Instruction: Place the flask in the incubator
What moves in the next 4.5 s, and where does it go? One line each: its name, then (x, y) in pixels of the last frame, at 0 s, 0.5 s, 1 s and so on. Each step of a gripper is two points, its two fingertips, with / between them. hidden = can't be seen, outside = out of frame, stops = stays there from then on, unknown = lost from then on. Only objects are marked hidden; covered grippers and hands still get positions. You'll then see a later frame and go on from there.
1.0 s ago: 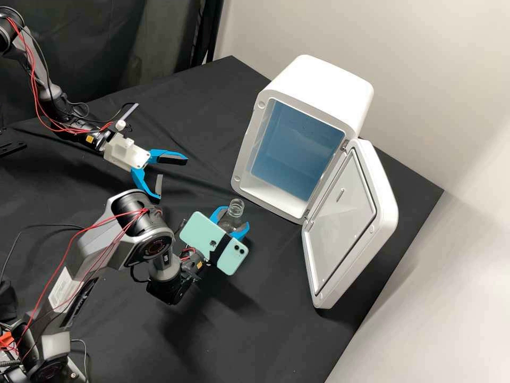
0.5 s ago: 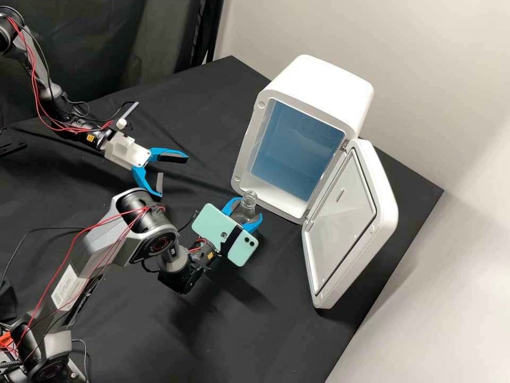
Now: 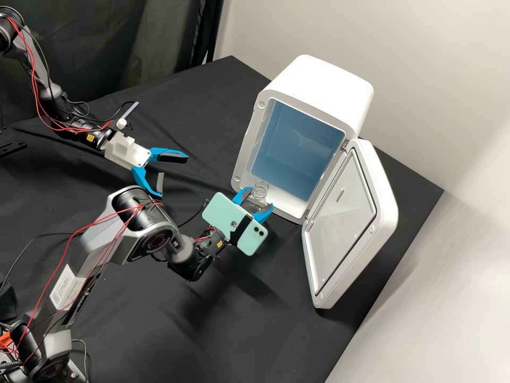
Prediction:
clear glass flask: (256, 203) (269, 190) (275, 190) (280, 190) (281, 186) (283, 180) (288, 176) stops
robot's left gripper: (156, 194)/(182, 157) (157, 192)/(182, 156) (158, 190)/(183, 154) (160, 188)/(183, 151) (160, 187)/(184, 151) (160, 187)/(184, 150) stops
robot's right gripper: (256, 206) (270, 193) (276, 194) (280, 194) (280, 188) (283, 183) (286, 180) (287, 180) (286, 182) (289, 187)

